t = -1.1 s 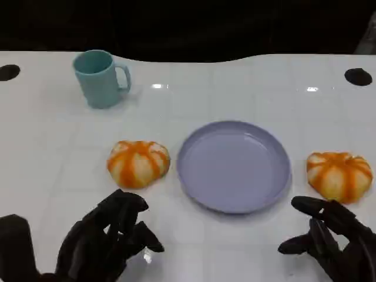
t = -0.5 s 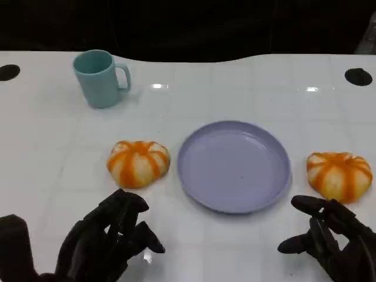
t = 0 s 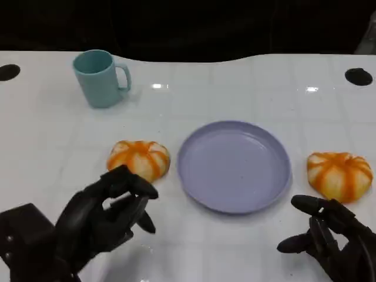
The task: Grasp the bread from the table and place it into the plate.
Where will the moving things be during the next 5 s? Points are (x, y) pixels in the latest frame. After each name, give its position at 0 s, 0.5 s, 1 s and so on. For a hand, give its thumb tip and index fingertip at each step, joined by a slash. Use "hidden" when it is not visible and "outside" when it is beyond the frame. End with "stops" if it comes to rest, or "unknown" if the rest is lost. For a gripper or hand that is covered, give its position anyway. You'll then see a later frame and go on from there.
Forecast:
orange striped bread bun: (139, 164) (139, 164) (139, 164) (139, 164) (139, 164) (138, 163) (139, 141) (165, 111) (208, 116) (232, 137) (240, 158)
left black robot hand: (153, 231)/(157, 196) (146, 206)/(161, 153) (142, 192)/(160, 129) (143, 188)/(157, 132) (141, 186)/(156, 140) (138, 183)/(149, 146) (137, 162)/(143, 130) (160, 133)/(166, 99) (197, 137)/(211, 103) (217, 155)/(237, 123) (220, 159)/(242, 127)

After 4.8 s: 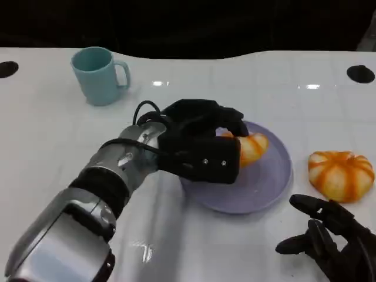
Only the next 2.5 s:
orange striped bread bun: (239, 150) (241, 169) (243, 181) stops
left black robot hand: (222, 164)/(244, 135) (218, 152)/(239, 116) (211, 140)/(226, 100) (197, 127)/(203, 90) (185, 165)/(180, 126) (173, 216)/(157, 173)

